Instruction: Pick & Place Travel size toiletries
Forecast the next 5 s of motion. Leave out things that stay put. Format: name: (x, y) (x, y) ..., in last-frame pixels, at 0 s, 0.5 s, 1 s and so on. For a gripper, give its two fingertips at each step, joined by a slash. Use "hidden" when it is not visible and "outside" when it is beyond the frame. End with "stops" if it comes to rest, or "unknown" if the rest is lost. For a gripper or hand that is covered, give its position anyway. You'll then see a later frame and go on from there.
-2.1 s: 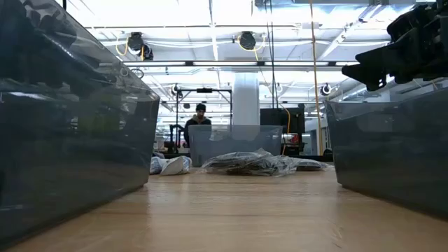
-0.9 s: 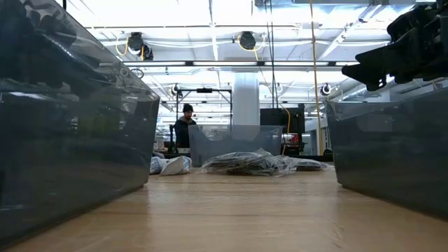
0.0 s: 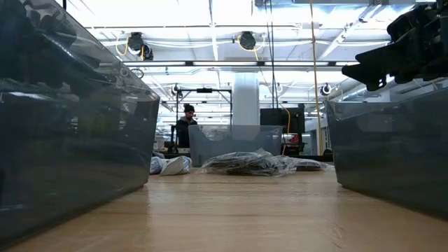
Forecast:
robot's right gripper: (355, 71)/(341, 81) (355, 71)/(341, 81) (355, 71)/(341, 81) (355, 71)/(341, 81) (355, 71)/(341, 81) (363, 15)/(344, 41) (366, 8)/(346, 35) (342, 10)/(334, 32) (383, 101)/(392, 106) (389, 150)/(404, 155) (400, 175)/(412, 176)

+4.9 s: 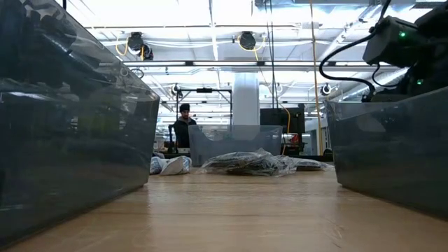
gray travel bottle: hidden hidden hidden hidden hidden (291, 70) (251, 82) (236, 95) (237, 110) (237, 118) hidden
robot's right gripper: (400, 175)/(413, 176) (393, 168)/(402, 171) (367, 136)/(374, 145) (353, 114)/(356, 127) (320, 78)/(318, 88) (286, 71)/(288, 78) (244, 81)/(248, 86) (226, 112)/(232, 116) (232, 120)/(238, 122) stops

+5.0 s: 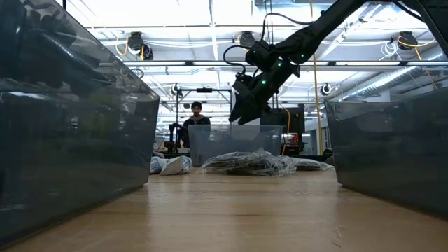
gray travel bottle: (341, 161) (341, 161) (341, 161) (341, 161) (341, 161) (338, 160) (333, 159) stops
robot's right gripper: (230, 119)/(238, 122) (237, 96)/(245, 101) (295, 71)/(301, 76) (339, 76)/(347, 80) (365, 128)/(372, 129) (360, 150)/(369, 153) (352, 165)/(356, 165) (343, 152)/(349, 154) (340, 164)/(345, 164) (380, 169)/(386, 166) (347, 150)/(352, 152)

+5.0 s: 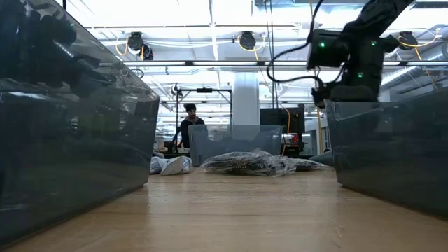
gray travel bottle: (330, 159) (331, 159) (331, 159) (332, 160) (332, 160) (332, 160) (332, 160) (332, 160) (332, 160) (333, 157) (334, 147)
robot's right gripper: (347, 150)/(352, 152) (333, 155)/(336, 155) (337, 156)/(340, 155) (342, 168)/(344, 166) (344, 168)/(346, 166) (346, 169)/(348, 166) (346, 169)/(348, 166) (346, 169)/(348, 166) (347, 169)/(349, 167) (349, 166)/(350, 164) (344, 153)/(346, 153)

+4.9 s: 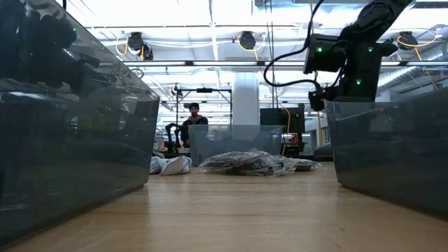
gray travel bottle: (335, 150) (333, 131) (326, 108) (316, 96) (306, 81) (289, 80) (272, 79) (261, 90) (251, 103) (242, 117) hidden
robot's right gripper: (345, 156)/(346, 155) (340, 136)/(342, 136) (327, 113)/(331, 115) (309, 100)/(313, 104) (300, 81)/(304, 85) (290, 75)/(294, 80) (265, 77)/(269, 82) (236, 90)/(242, 94) (230, 114)/(237, 118) stops

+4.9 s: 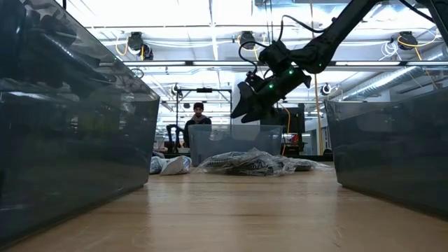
plastic-wrapped dark toiletry item: (299, 165) (299, 165) (299, 165) (299, 165) (299, 165) (299, 165) (297, 164) (293, 163) (289, 159) (287, 147) (284, 122)
robot's right gripper: (230, 115)/(240, 120) (236, 96)/(244, 101) (254, 83)/(260, 90) (276, 67)/(276, 78) (299, 74)/(292, 89) (313, 110)/(309, 120) (307, 154)/(301, 150) (310, 167)/(304, 163) (309, 167)/(309, 166) (305, 159)/(305, 159) (299, 118)/(299, 118)

